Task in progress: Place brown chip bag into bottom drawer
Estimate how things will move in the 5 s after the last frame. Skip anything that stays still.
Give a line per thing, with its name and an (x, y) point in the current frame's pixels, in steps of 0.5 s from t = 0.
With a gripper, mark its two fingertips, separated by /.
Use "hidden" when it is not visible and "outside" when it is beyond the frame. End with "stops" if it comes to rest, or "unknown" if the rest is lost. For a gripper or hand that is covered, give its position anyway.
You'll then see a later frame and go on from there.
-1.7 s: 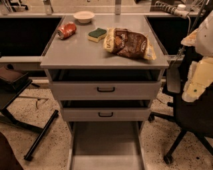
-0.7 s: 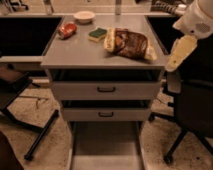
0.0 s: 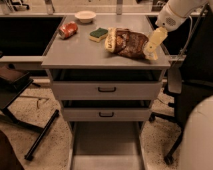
brown chip bag: (129, 44) (129, 44) (129, 44) (129, 44) (131, 44) (134, 43) (137, 43) (140, 45) (135, 54) (132, 60) (137, 67)
robot gripper: (146, 53)/(146, 47) (145, 50)/(144, 45) (135, 49)/(134, 44) (128, 50)/(128, 44) (128, 47)/(128, 41) (132, 42)/(132, 37) (136, 37)/(136, 34) (139, 40)/(139, 36) (136, 49)/(135, 45) (133, 54)/(132, 51) (137, 61)/(136, 57)

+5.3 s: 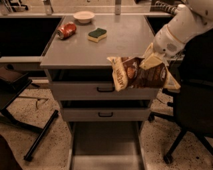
brown chip bag: (142, 74) (141, 93) (138, 103) (134, 113) (127, 131) (122, 138) (115, 142) (112, 144) (109, 146) (108, 147) (107, 149)
robot gripper: (142, 67)/(141, 64) (143, 88)/(143, 85) (142, 99)/(142, 96) (138, 109)/(138, 105) (130, 127)/(130, 124) (125, 134)/(124, 131) (117, 138)/(117, 135) (114, 141)/(114, 138) (111, 144)/(111, 140) (110, 145)/(110, 141) (109, 146)/(109, 143)

